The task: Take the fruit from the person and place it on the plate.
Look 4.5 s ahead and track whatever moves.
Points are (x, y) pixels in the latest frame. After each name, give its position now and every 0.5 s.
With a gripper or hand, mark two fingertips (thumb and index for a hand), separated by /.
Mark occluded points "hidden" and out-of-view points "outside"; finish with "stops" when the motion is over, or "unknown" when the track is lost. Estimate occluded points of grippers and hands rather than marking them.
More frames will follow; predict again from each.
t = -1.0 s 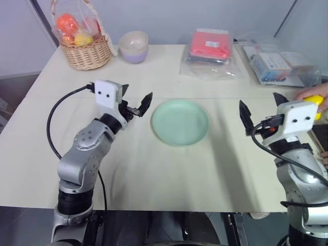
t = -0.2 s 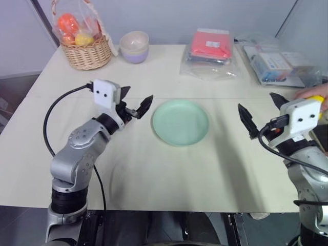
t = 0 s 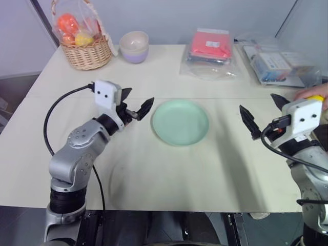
yellow pear: (314, 106) (270, 89) (195, 78) (192, 81) (192, 78) (193, 76) (193, 73) (193, 69) (192, 105) (185, 113)
left gripper: (132, 88)/(154, 97) (132, 89)/(153, 99) (134, 86)/(155, 96) (140, 81)/(160, 90) (135, 76)/(156, 87) (137, 79)/(158, 91) (139, 80)/(159, 92) (139, 81)/(159, 93) (134, 90)/(153, 102) (135, 91)/(153, 103)
right gripper: (240, 105)/(271, 94) (242, 105)/(272, 94) (236, 101)/(264, 90) (214, 94)/(236, 84) (191, 88)/(209, 88) (178, 88)/(195, 88) (177, 85)/(192, 83) (180, 80)/(194, 77) (186, 117)/(197, 106) (180, 131)/(195, 117)
hand on the left: (321, 111)/(294, 99) (268, 90)/(254, 84) (184, 70)/(181, 71) (182, 75)/(178, 76) (182, 71)/(178, 73) (184, 71)/(178, 72) (186, 55)/(178, 63) (191, 28)/(178, 49) (312, 112)/(281, 103) (315, 121)/(281, 103)

